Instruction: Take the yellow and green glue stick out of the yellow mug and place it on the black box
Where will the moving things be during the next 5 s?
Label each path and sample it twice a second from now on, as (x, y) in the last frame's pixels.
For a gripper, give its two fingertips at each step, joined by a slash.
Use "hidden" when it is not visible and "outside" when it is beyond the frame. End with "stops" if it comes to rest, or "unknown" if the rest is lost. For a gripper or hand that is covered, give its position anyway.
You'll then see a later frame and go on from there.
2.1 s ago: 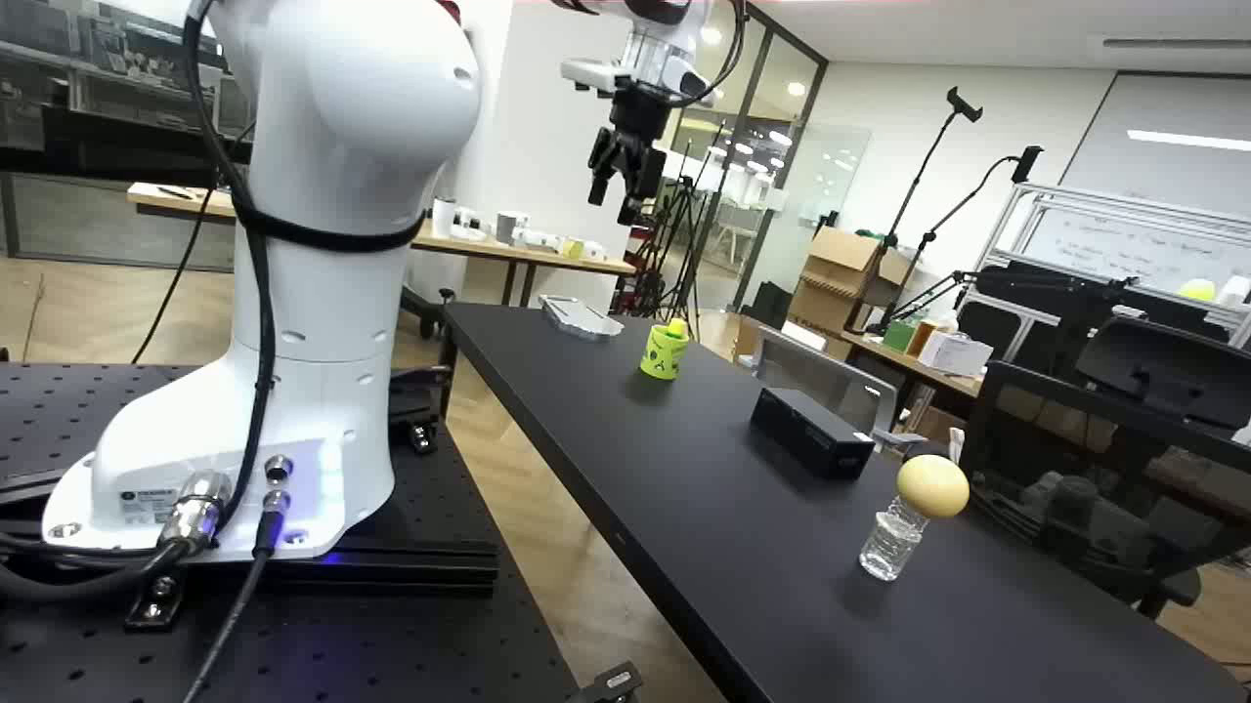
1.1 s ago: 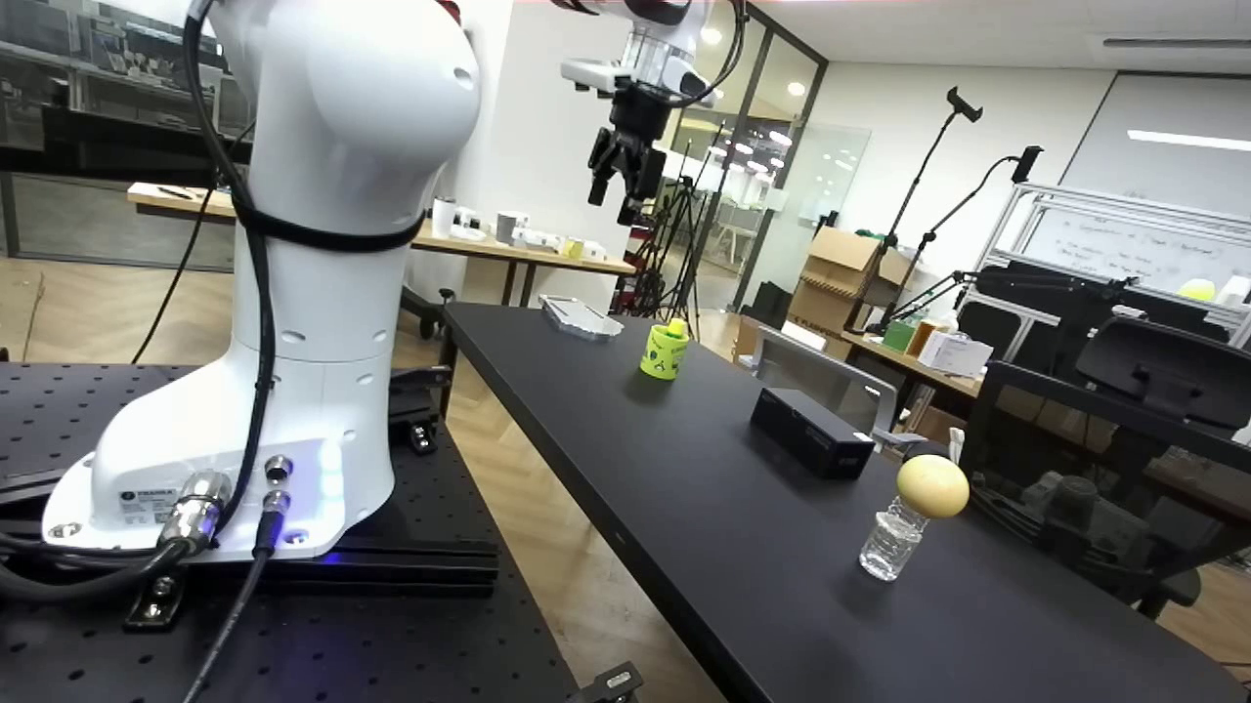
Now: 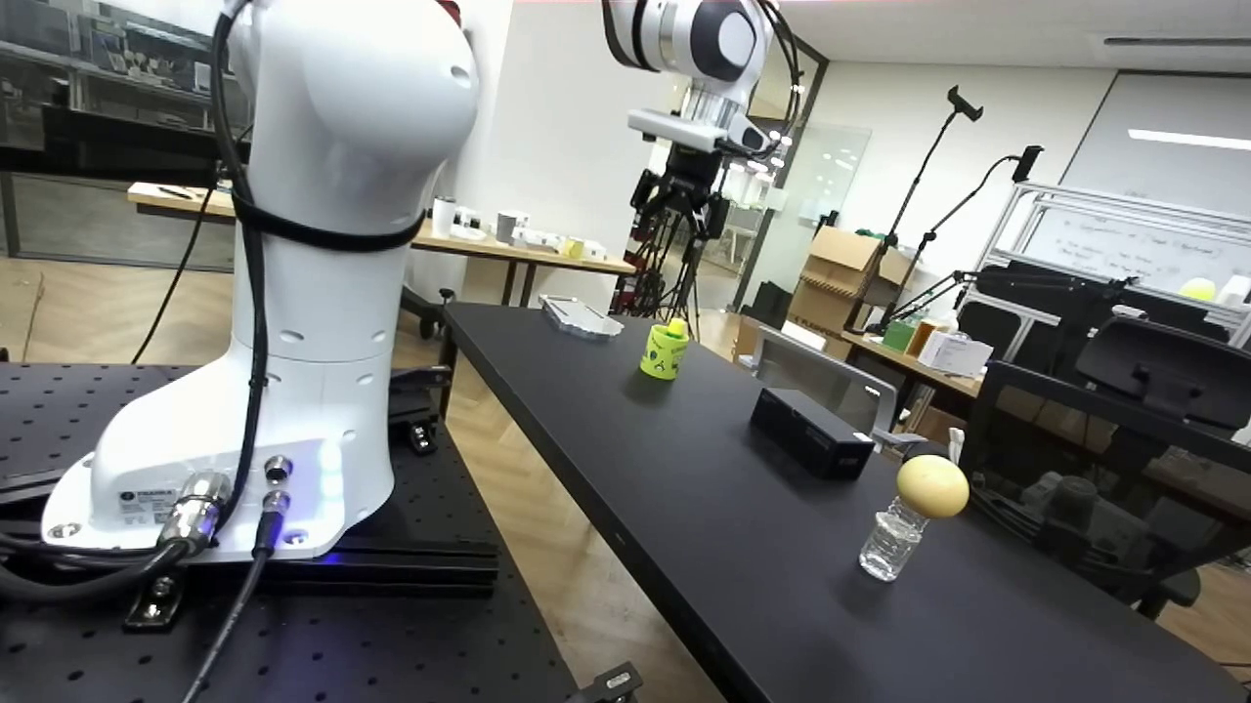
gripper: (686, 262)/(642, 243) (708, 292)/(665, 272) (710, 311)/(669, 293) (700, 319)/(661, 301) (701, 318)/(663, 301) (702, 319)/(664, 302) (709, 319)/(672, 302) (705, 322)/(668, 305) stops

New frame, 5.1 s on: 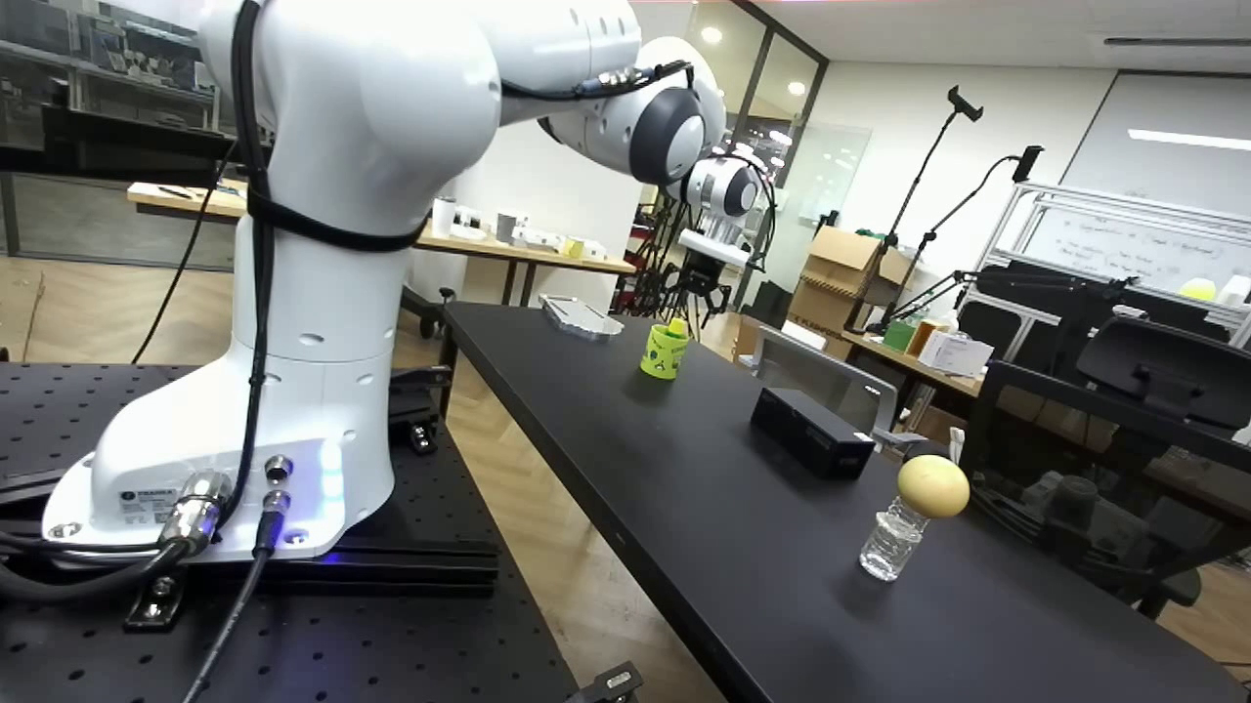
yellow and green glue stick: (669, 346) (669, 346) (669, 346) (678, 337) (687, 329) (710, 315) (748, 321) (784, 334) (798, 353) (794, 366) (794, 367)
gripper: (701, 328)/(664, 312) (699, 328)/(662, 315) (692, 331)/(668, 323) (685, 332)/(672, 327) (700, 317)/(686, 312) (724, 300)/(710, 295) (761, 304)/(747, 299) (805, 319)/(790, 313) (819, 339)/(803, 333) (812, 353)/(796, 347) (825, 350)/(789, 336)

